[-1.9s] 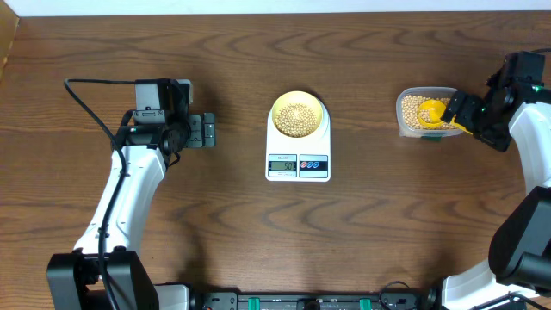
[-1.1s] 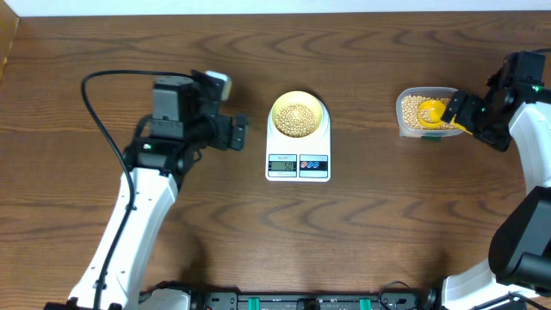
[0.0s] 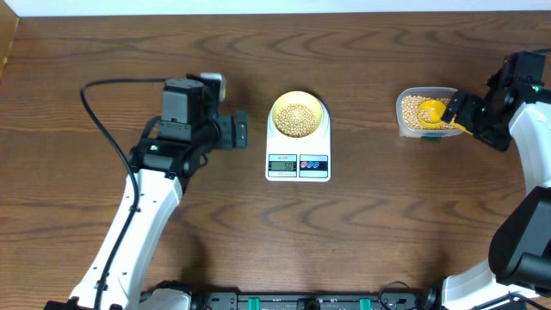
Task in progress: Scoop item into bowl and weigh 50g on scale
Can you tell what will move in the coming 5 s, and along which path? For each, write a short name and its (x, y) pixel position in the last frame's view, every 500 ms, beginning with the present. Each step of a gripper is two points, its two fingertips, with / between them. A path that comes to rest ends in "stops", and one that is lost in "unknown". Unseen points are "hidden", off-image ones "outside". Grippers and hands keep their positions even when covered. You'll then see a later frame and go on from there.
robot's left gripper: (208, 117)/(249, 121) (245, 142)/(286, 152) (259, 156)/(297, 166) (271, 171)/(309, 183) (264, 182)/(301, 194) (266, 183)/(303, 192) (272, 191)/(308, 199) stops

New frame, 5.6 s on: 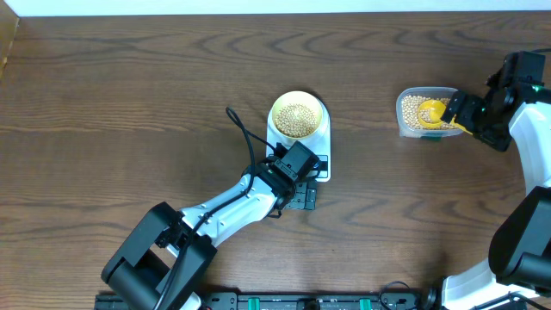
robot's right gripper: (445, 115)/(483, 136) (445, 115)/(483, 136) (445, 115)/(483, 136) (445, 115)/(483, 136) (445, 115)/(483, 136) (445, 115)/(483, 136) (445, 115)/(483, 136) (445, 116)/(483, 137) (449, 115)/(488, 135) (465, 47)/(501, 68) (460, 31)/(506, 51)

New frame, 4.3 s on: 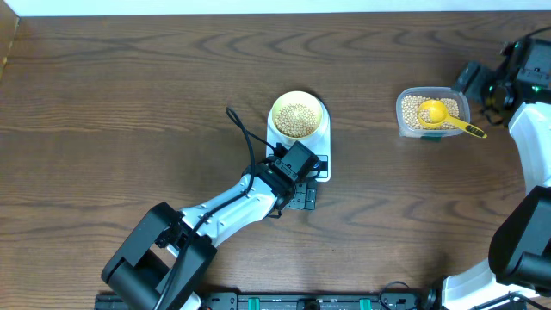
robot's right gripper: (460, 75)/(498, 95) (456, 37)/(496, 57) (477, 39)/(531, 57) (482, 61)/(549, 66) (461, 118)/(528, 114) (440, 151)/(509, 140) (427, 165)/(491, 155) (400, 176)/(447, 167) (399, 180)/(444, 171) (405, 176)/(453, 170) (421, 172)/(472, 172)

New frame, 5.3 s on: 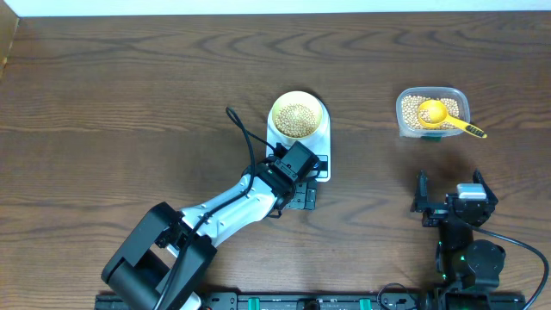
robot's left gripper: (271, 191)/(309, 196) (271, 191)/(309, 196) (271, 191)/(309, 196) (271, 191)/(309, 196) (268, 180)/(306, 184) (267, 171)/(304, 179) (261, 164)/(298, 174) (142, 116)/(188, 95) (118, 152)/(150, 131) (104, 175)/(135, 161) (137, 181)/(177, 167)

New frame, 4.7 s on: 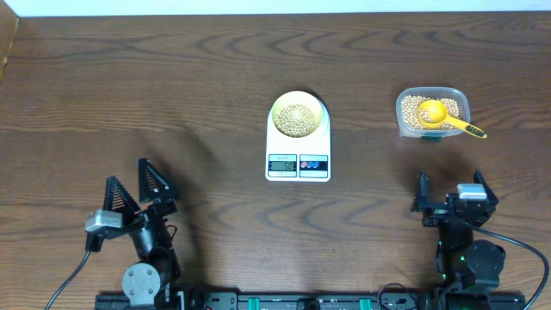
robot's left gripper: (113, 177)/(143, 160) (142, 180)/(185, 171) stops

